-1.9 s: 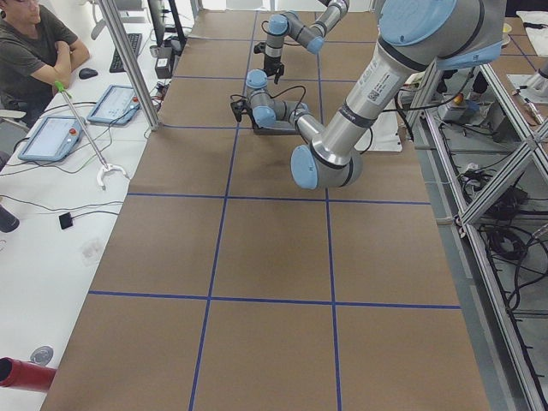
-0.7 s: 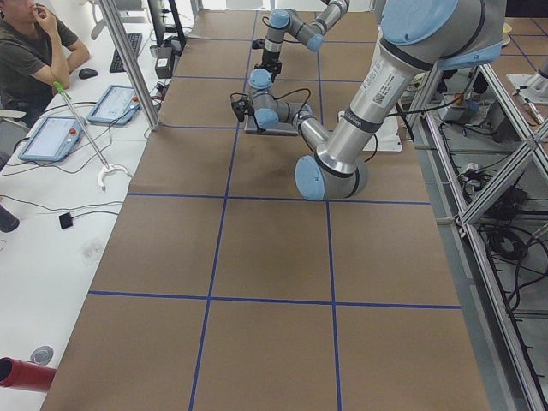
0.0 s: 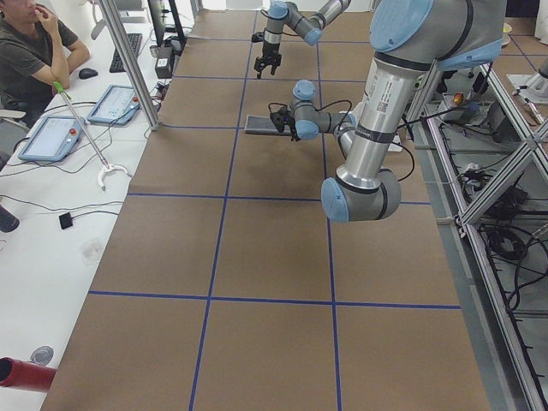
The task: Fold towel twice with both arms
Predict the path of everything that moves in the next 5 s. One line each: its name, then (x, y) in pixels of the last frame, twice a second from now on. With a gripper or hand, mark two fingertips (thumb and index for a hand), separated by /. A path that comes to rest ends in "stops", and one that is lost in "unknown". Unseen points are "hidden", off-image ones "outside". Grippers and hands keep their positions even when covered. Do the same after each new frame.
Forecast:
robot's left gripper: (294, 140)/(284, 125) (296, 137)/(288, 125) (296, 137)/(289, 127) (295, 137)/(290, 131) (295, 137)/(290, 130) (295, 137)/(291, 131) (295, 136)/(291, 130) (297, 136)/(293, 131) (298, 136)/(295, 132) (299, 135)/(297, 132) (301, 134)/(300, 134)

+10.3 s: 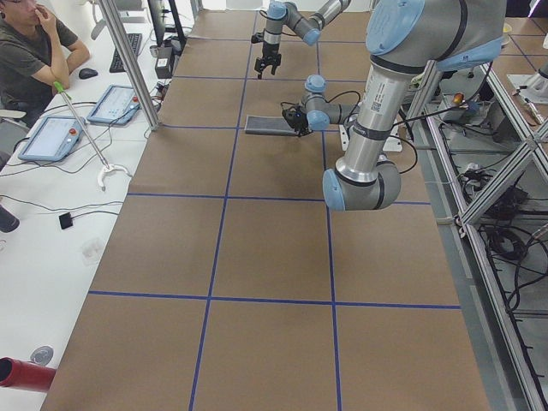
grey towel: (271, 125) (271, 125) (270, 125) (268, 125) (266, 125) (264, 124) (262, 124) (259, 122) (257, 121) stops
robot's left gripper: (299, 136)/(296, 131) (298, 135)/(296, 132) (296, 132)/(296, 132) (292, 128)/(292, 128) (284, 128)/(284, 128) (280, 128)/(280, 128) (270, 117)/(270, 117) (256, 111)/(256, 111) (252, 109)/(251, 109) (249, 108)/(249, 107) (245, 110)/(245, 109)
robot's right gripper: (260, 80)/(273, 76) (261, 80)/(273, 76) (261, 80)/(273, 76) (261, 80)/(273, 76) (260, 80)/(273, 76) (257, 76)/(269, 72) (251, 72)/(263, 67) stops

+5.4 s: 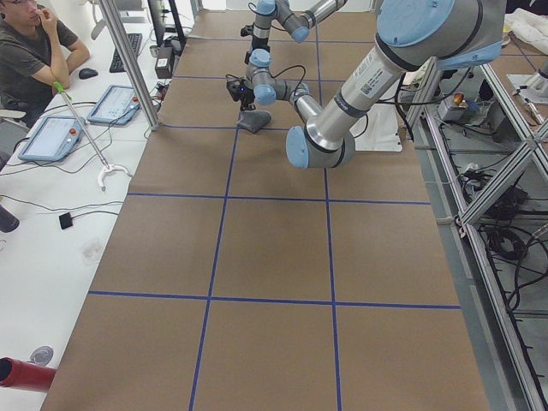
robot's left gripper: (242, 111)/(242, 111) (243, 117)/(238, 107) (242, 117)/(234, 101) (242, 125)/(233, 109) (248, 138)/(239, 121) (248, 139)/(239, 122) (249, 141)/(240, 124) (251, 144)/(242, 127) stops
robot's right gripper: (251, 73)/(262, 68) (250, 73)/(262, 68) (248, 75)/(260, 70) (247, 89)/(260, 85) (247, 104)/(258, 99) (244, 110)/(255, 106) (244, 111)/(251, 107) (242, 114)/(247, 110) stops

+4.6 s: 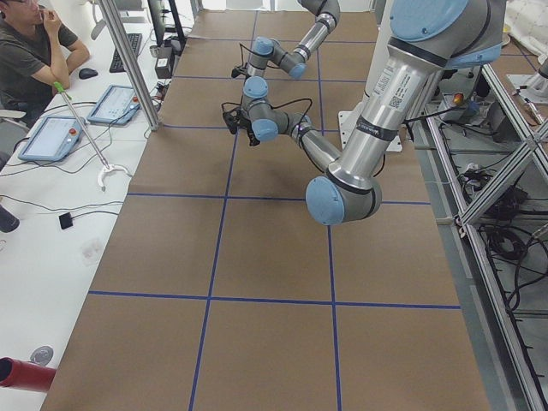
robot's left gripper: (251, 145)/(242, 128) (251, 144)/(242, 127) (252, 143)/(243, 126) (252, 143)/(242, 126) (251, 143)/(242, 126) (252, 142)/(242, 126) (252, 142)/(242, 125) (252, 141)/(242, 124) (251, 140)/(242, 123) (252, 140)/(242, 123) (252, 133)/(243, 117)
robot's right gripper: (243, 114)/(247, 110) (245, 113)/(247, 111) (246, 111)/(247, 111) (246, 112)/(248, 110) (247, 112)/(249, 110) (247, 112)/(248, 111) (249, 111)/(249, 110) stops

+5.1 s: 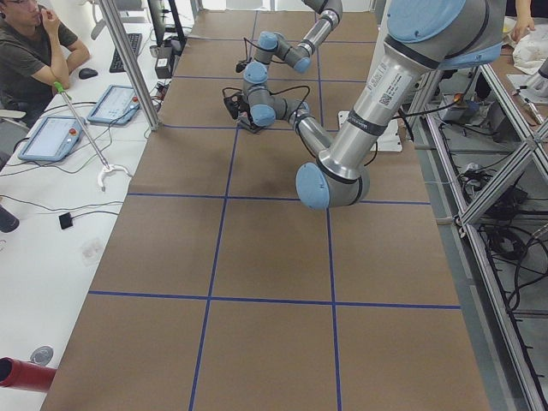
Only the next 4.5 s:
human hand: (43, 19)/(40, 9) (43, 19)/(40, 9) (43, 19)/(40, 9) (43, 19)/(40, 9) (43, 19)/(40, 9) (43, 19)/(41, 9) (43, 19)/(41, 9) (42, 19)/(40, 11) (40, 20)/(37, 17) (37, 20)/(34, 23)
robot's left gripper: (252, 128)/(243, 112) (247, 118)/(245, 113) (249, 115)/(249, 115) (249, 117)/(249, 117) (251, 121)/(251, 121) (253, 126)/(253, 126) (253, 128)/(253, 128) (254, 131)/(254, 131) stops

